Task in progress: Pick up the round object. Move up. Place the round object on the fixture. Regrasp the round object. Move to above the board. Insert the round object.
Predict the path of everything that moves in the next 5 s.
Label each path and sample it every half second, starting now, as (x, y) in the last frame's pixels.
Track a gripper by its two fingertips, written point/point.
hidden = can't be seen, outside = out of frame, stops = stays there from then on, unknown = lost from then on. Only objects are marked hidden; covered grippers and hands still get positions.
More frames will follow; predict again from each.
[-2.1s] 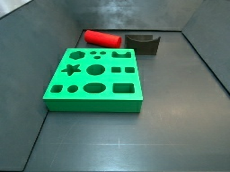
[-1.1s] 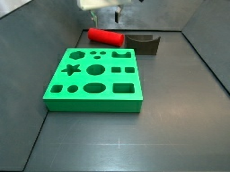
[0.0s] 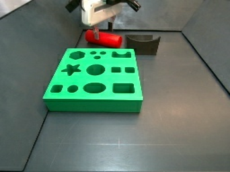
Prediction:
red cylinder: (103, 39) (103, 39) (104, 37) (104, 36) (105, 34) (105, 23) (105, 11) (105, 0) (115, 0) (126, 1) (133, 1)
gripper: (110, 32)/(99, 39) (110, 36)/(99, 44) (108, 39)/(103, 42) (107, 39)/(102, 42) (107, 34)/(102, 37) (107, 24)/(102, 27) (107, 12)/(101, 14) outside/(101, 1) outside/(109, 0) outside/(119, 0) outside

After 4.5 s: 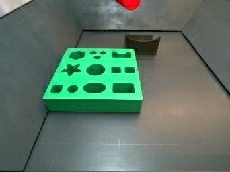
red cylinder: (126, 1) (133, 1) (141, 2) (145, 2) (146, 5) (145, 21) (144, 32) stops
gripper: outside/(119, 0) outside (146, 4)/(135, 5) (152, 5)/(141, 5) (152, 7)/(140, 8) (149, 26)/(139, 26) (149, 38)/(139, 37) (153, 38)/(135, 37) (158, 26)/(135, 26) (161, 9)/(137, 8) outside

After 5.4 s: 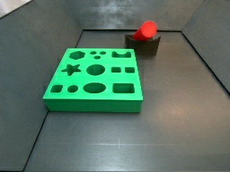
red cylinder: (144, 34) (144, 34) (144, 34) (144, 34) (144, 34) (144, 34) (144, 34) (144, 34) (143, 29) (141, 11) (138, 0)
gripper: outside outside outside outside outside outside (161, 16)/(136, 16) (157, 33)/(134, 33) (150, 31)/(139, 30) (147, 12)/(136, 11) outside

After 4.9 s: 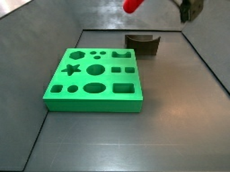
red cylinder: (138, 0) hidden hidden hidden (109, 2) (109, 6) (108, 22) (104, 34) (99, 38) (94, 41) (94, 42)
gripper: outside outside outside outside outside outside (120, 5)/(102, 2) (113, 27)/(96, 26) (103, 32)/(86, 32) stops

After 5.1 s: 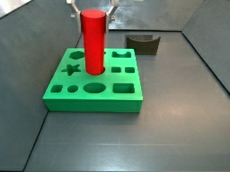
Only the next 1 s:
red cylinder: (94, 42) (98, 57) (97, 59)
gripper: (104, 33)/(87, 32) (107, 50)/(92, 49) (106, 52)/(91, 52)

